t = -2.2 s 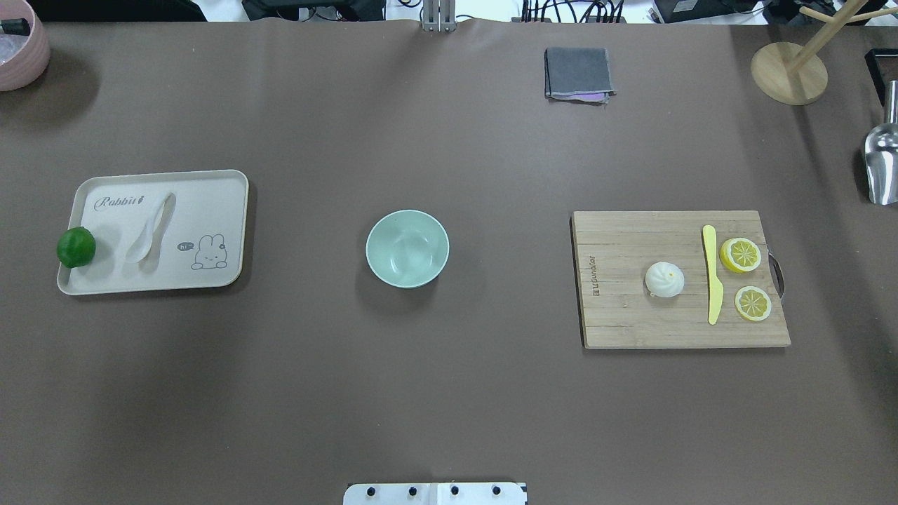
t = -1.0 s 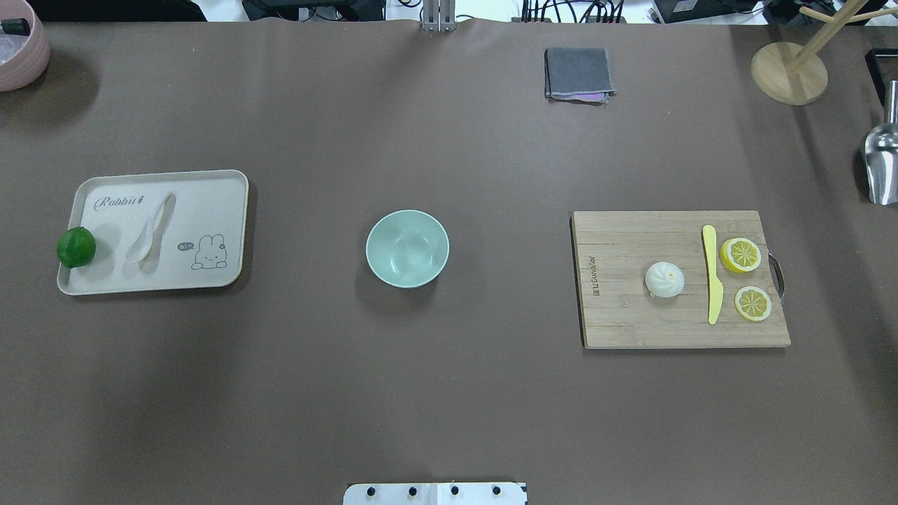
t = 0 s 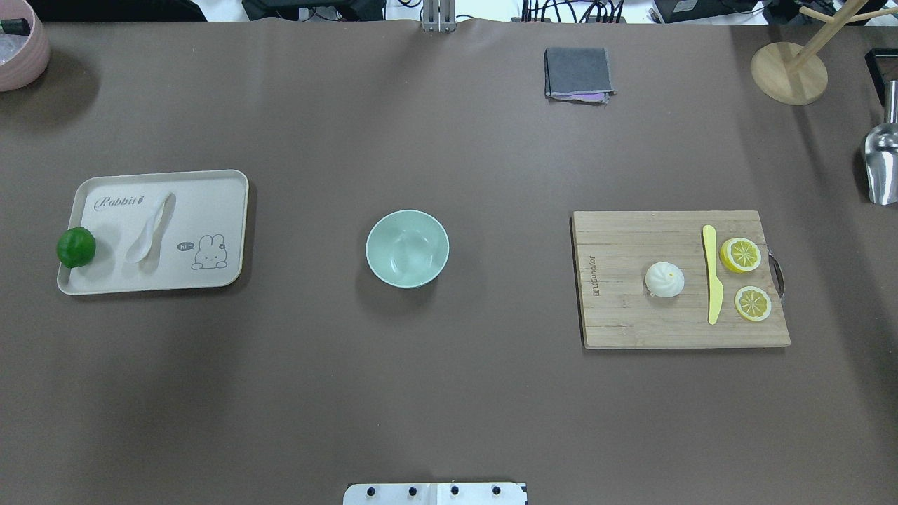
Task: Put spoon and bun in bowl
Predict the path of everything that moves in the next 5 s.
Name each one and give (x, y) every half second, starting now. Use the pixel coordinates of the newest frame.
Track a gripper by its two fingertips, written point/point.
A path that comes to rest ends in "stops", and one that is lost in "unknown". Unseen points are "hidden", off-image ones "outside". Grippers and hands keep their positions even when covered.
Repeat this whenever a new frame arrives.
white ceramic spoon: (147, 231) (147, 231) (147, 231) (147, 231) (147, 231) (147, 231) (146, 233) (185, 226) (266, 229) (354, 234) (374, 235)
robot's left gripper: outside outside outside/(7, 176) (54, 168)/(103, 181) (115, 185)/(154, 196) (138, 208)/(165, 215) (152, 218)/(160, 220) (185, 204)/(192, 206) (301, 203)/(309, 203) (360, 204)/(369, 204) (386, 211)/(395, 212)
robot's right gripper: outside outside (827, 193)/(880, 191) (743, 211)/(796, 208) (709, 226)/(760, 220) (700, 232)/(752, 227) (699, 232)/(751, 227) (688, 232)/(740, 228) (663, 254)/(711, 248) (653, 270)/(692, 262) (659, 275)/(677, 271)

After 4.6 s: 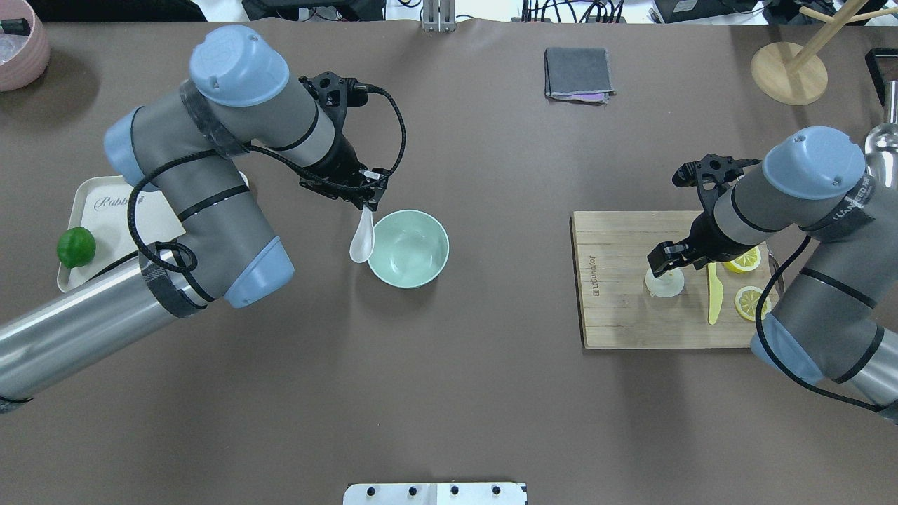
white ceramic spoon: (363, 234) (375, 235) (387, 236) (398, 237) stops
white steamed bun: (665, 279) (652, 272) (639, 265) (626, 258) (556, 261) (483, 264) (410, 268) (411, 264) (417, 261) stops
robot's left gripper: (364, 205)/(373, 205) (387, 211)/(396, 212) (392, 207)/(401, 208) (397, 209)/(410, 210) (340, 178)/(387, 183) (217, 158)/(261, 168) (190, 160)/(234, 170) (141, 162)/(187, 169) (16, 145)/(63, 159) outside outside
robot's right gripper: (653, 270)/(691, 263) (661, 275)/(675, 273) (651, 271)/(656, 270) (613, 246)/(617, 246) (529, 227)/(532, 227) (438, 217)/(442, 218) (396, 223)/(415, 227) (471, 175)/(522, 187) (697, 139)/(745, 142) (861, 154)/outside outside

